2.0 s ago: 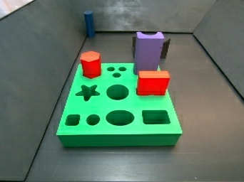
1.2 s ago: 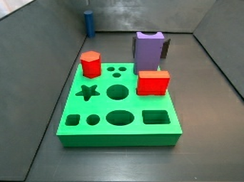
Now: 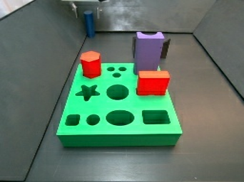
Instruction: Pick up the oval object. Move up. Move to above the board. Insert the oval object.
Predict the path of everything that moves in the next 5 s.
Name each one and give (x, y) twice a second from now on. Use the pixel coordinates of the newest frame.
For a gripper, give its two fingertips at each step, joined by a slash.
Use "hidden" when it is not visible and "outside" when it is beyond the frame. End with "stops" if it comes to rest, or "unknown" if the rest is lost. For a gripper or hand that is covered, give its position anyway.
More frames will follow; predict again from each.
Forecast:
blue oval peg: (90, 24) (89, 24) (89, 24) (89, 23) (89, 17) (85, 12) (82, 8) (80, 2) stops
gripper: (98, 18)/(79, 18) (93, 20)/(85, 19) (94, 19)/(85, 19) (94, 20)/(86, 19) (94, 12)/(85, 12) (91, 7)/(82, 7) outside outside outside stops

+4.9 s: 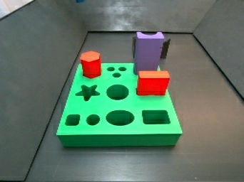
blue oval peg: (80, 0) (80, 0) (80, 0) (80, 0) (80, 0) (80, 1) (83, 1) (95, 1) (109, 1) (115, 2) (109, 19)

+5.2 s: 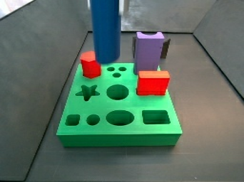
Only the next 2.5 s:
blue oval peg: (106, 27) (105, 50) (104, 62) (108, 72) (113, 82) (119, 92)
gripper: (124, 13)/(99, 9) (119, 48)/(102, 40) (118, 59)/(105, 50) (119, 73)/(111, 60) (123, 91)/(119, 77) (128, 95)/(126, 80)

